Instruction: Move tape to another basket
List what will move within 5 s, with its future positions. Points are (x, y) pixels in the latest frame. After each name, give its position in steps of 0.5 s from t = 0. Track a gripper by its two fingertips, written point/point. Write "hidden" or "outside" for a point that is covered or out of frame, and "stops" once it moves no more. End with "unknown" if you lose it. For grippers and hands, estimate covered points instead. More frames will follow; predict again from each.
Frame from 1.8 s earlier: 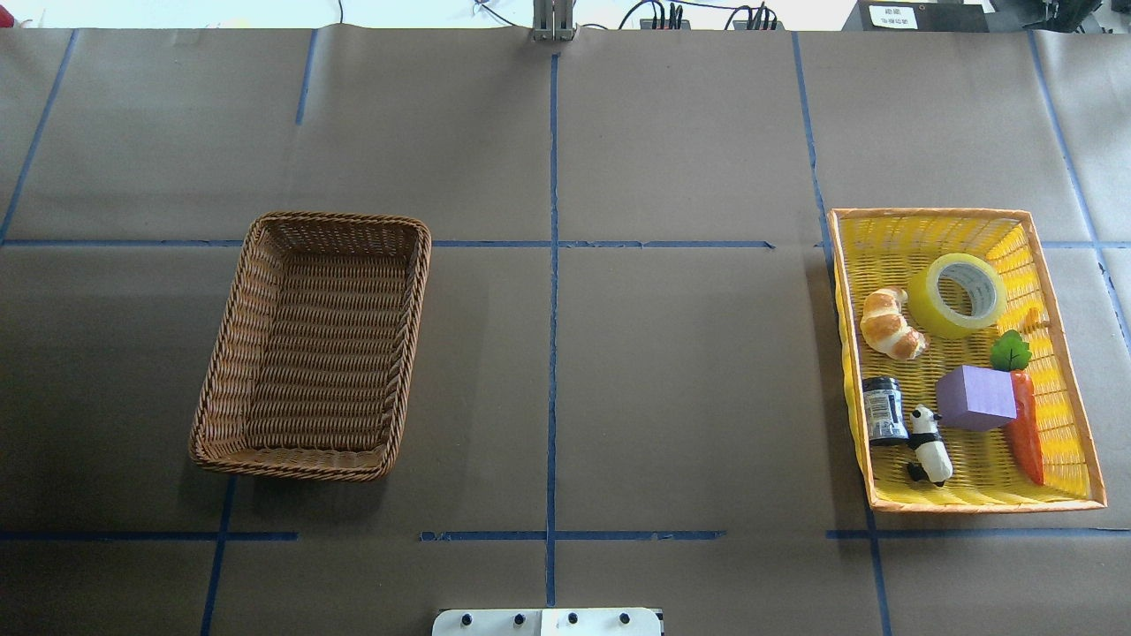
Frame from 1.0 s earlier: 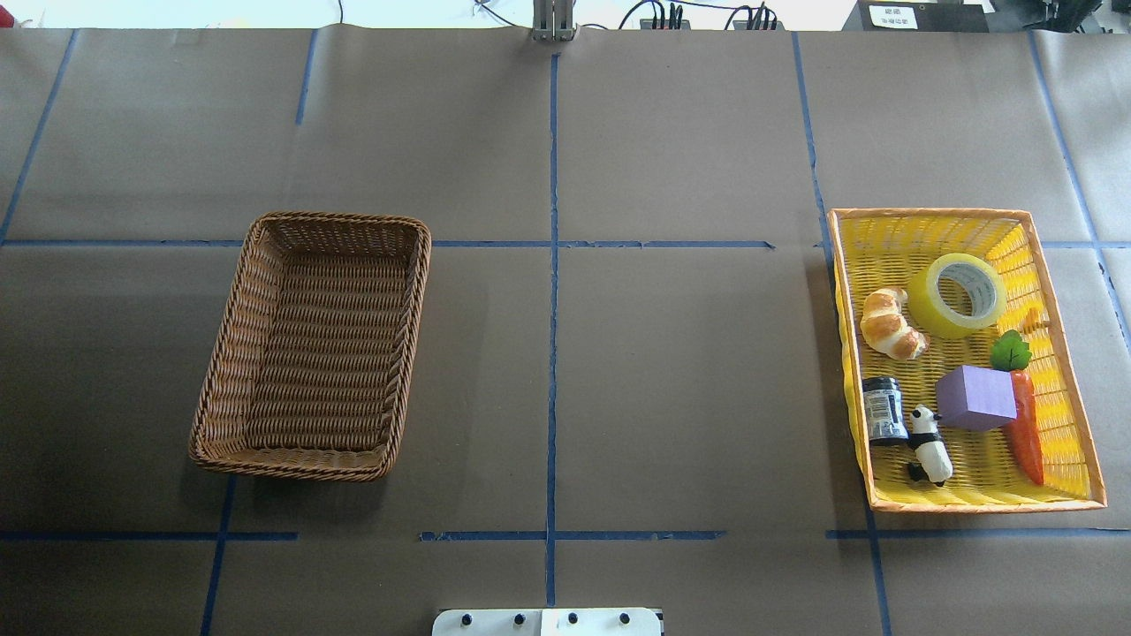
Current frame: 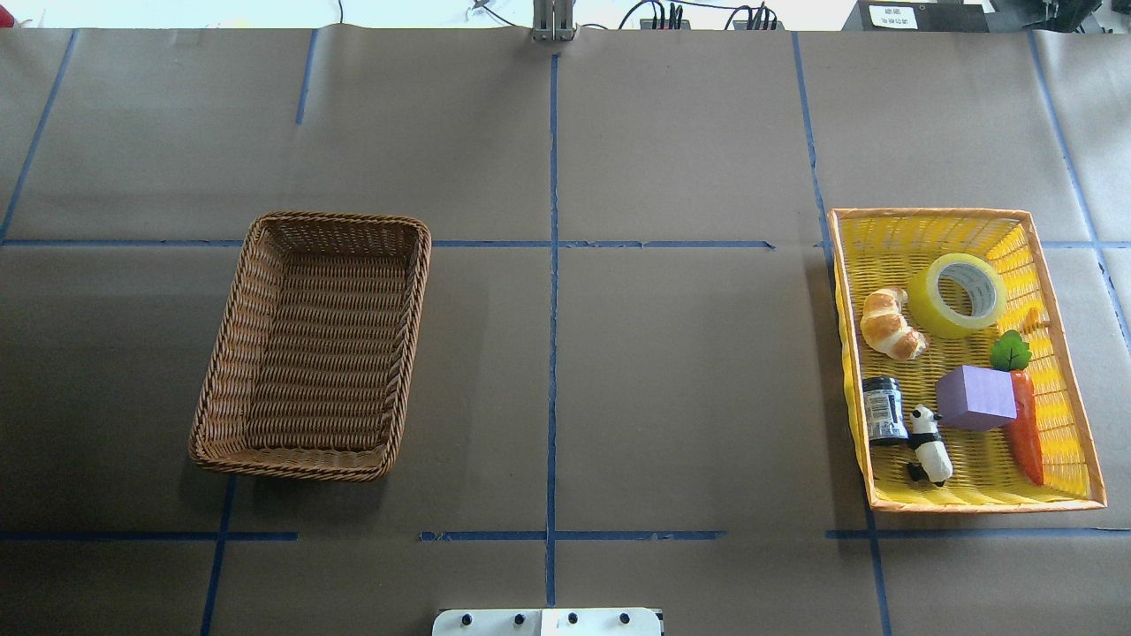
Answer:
yellow tape roll: (956, 295) (956, 295) (956, 295) (956, 295) (956, 295) (956, 295) (956, 295) (953, 297) (963, 279) (968, 238) (922, 188)
robot's right gripper: outside outside (1057, 241)/(1120, 233) (977, 262)/(1035, 254) (959, 273)/(1012, 265) (952, 290)/(1002, 282) (952, 292)/(1001, 284) (962, 294)/(992, 289) (982, 282)/(994, 280) (997, 242)/(1009, 241) (945, 191)/(956, 193)

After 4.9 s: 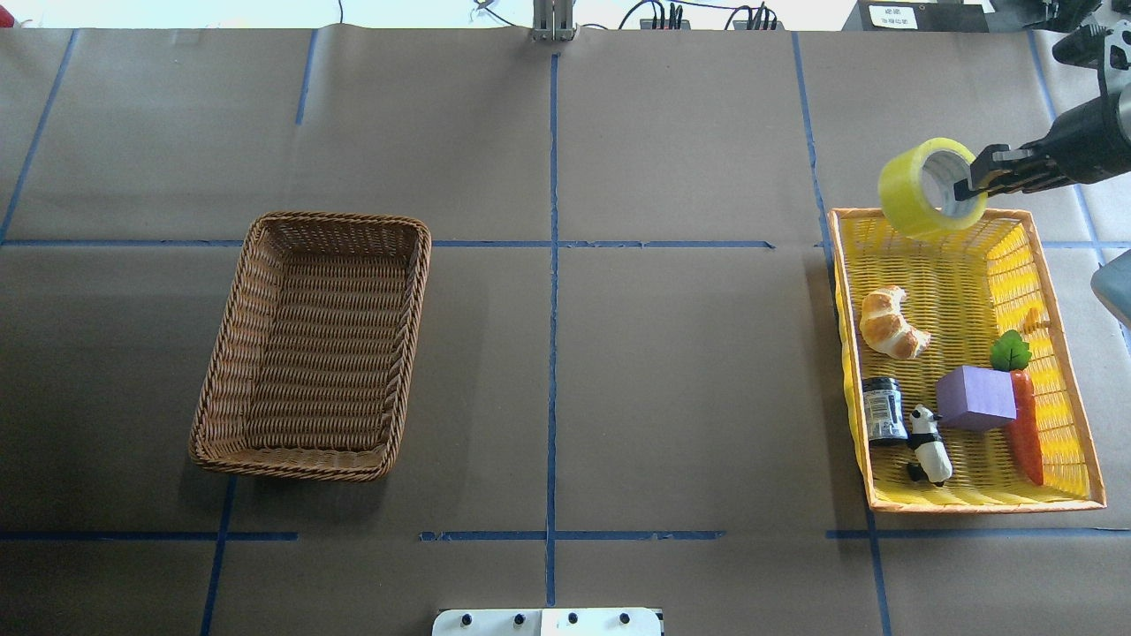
yellow tape roll: (933, 189) (831, 178) (738, 186) (646, 194) (616, 214) (594, 235) (576, 261) (567, 295) (553, 332) (537, 369) (527, 391)
robot's left gripper: outside outside outside outside/(17, 166) (17, 199)/(45, 180) (99, 216)/(111, 184) (168, 214)/(152, 158) (291, 256)/(269, 192) (360, 258)/(331, 172) (393, 266)/(365, 175) (428, 318)/(408, 231)
robot's right gripper: (955, 197)/(966, 198) (848, 190)/(858, 195) (750, 206)/(756, 214) (654, 216)/(657, 227) (606, 245)/(609, 255) (597, 257)/(600, 267) (584, 282)/(586, 292) (571, 319)/(572, 328) (551, 364)/(551, 373) (535, 407)/(536, 415) (539, 406)/(542, 413)

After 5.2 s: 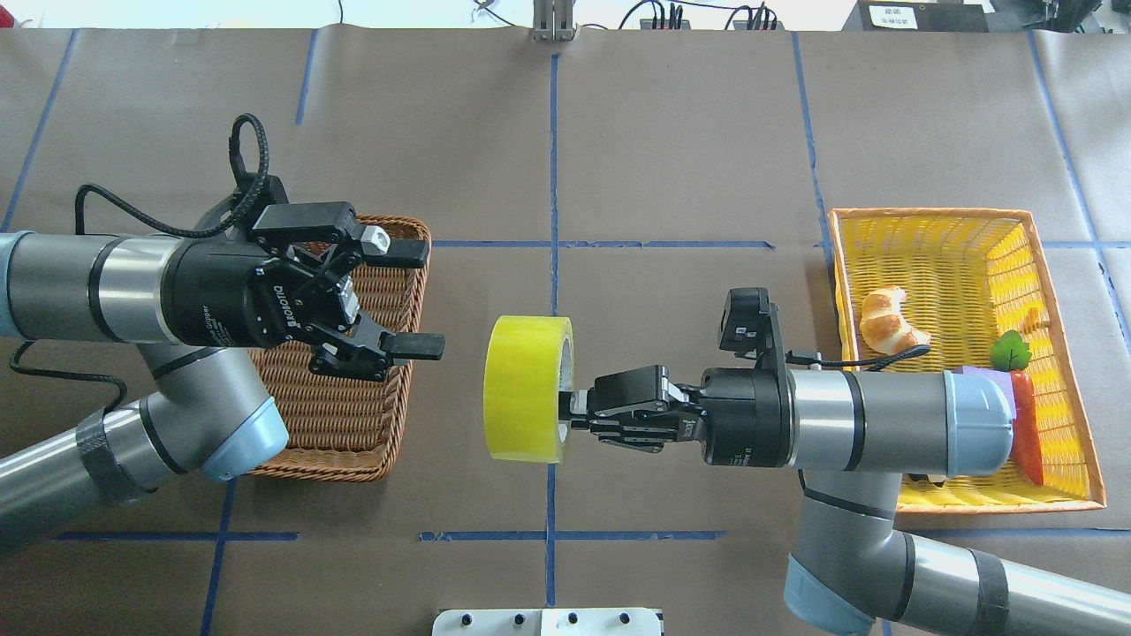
yellow tape roll: (528, 389) (522, 384) (502, 380) (501, 380) (501, 380) (500, 380) (501, 379) (502, 378) (499, 377) (478, 352) (432, 281)
robot's left gripper: (444, 343)/(428, 259) (467, 360)/(453, 275) (476, 368)/(462, 283) (497, 373)/(481, 288) (508, 381)/(495, 308) (515, 374)/(506, 319) (521, 360)/(516, 326) (524, 347)/(522, 330) (524, 347)/(522, 330) (502, 328)/(498, 311) (451, 244)/(447, 225)
robot's right gripper: (540, 405)/(543, 412) (533, 401)/(536, 408) (517, 397)/(521, 404) (516, 396)/(520, 404) (515, 396)/(519, 403) (515, 397)/(519, 404) (515, 396)/(519, 403) (519, 388)/(533, 413) (525, 385)/(542, 415) (538, 369)/(554, 401) (598, 288)/(615, 323)

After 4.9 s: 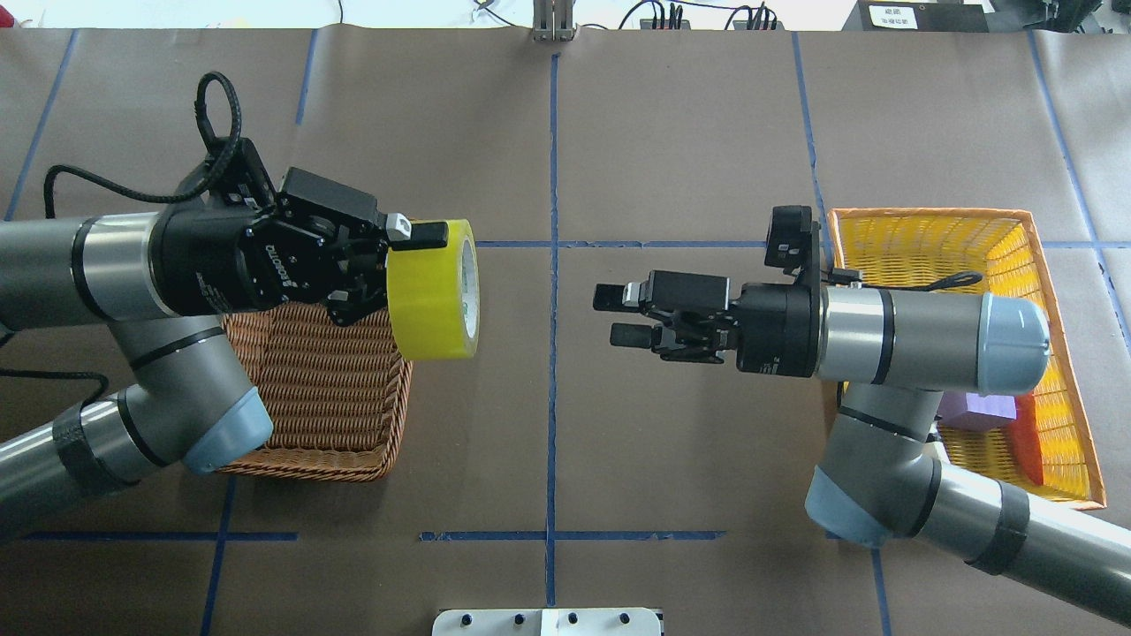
yellow tape roll: (433, 290) (416, 224) (373, 223) (323, 255) (272, 287) (287, 338) (303, 357) (309, 352) stops
robot's left gripper: (455, 258)/(451, 240) (443, 188)/(446, 172) (406, 201)/(417, 191) (333, 213)/(348, 209) (292, 274)/(308, 274) (325, 342)/(339, 344) (340, 364)/(355, 365) (337, 357)/(354, 358) (279, 309)/(338, 313) (144, 214)/(222, 226) outside/(25, 198)
robot's right gripper: (591, 300)/(607, 334) (640, 207)/(672, 240) (723, 162)/(775, 183) (827, 179)/(893, 173) (932, 180)/(999, 160) (998, 170)/(1062, 153) (1008, 173)/(1072, 159) (1009, 172)/(1072, 158) (1014, 175)/(1077, 161) (1071, 184)/outside outside

